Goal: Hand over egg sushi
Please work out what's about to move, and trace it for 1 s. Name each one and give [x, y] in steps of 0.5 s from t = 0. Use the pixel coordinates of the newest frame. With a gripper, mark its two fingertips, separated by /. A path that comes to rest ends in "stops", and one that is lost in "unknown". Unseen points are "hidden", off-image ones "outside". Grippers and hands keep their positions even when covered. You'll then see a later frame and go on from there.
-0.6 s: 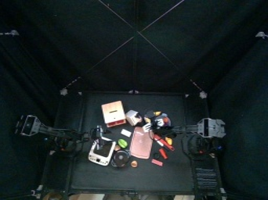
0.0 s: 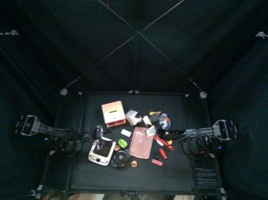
egg sushi: [147, 121] [144, 137] [135, 144]
left gripper: [111, 132]/[112, 141] [116, 136]/[115, 145] [122, 138]/[120, 150]
right gripper: [144, 123]/[149, 119] [144, 139]/[147, 134] [136, 147]/[138, 142]

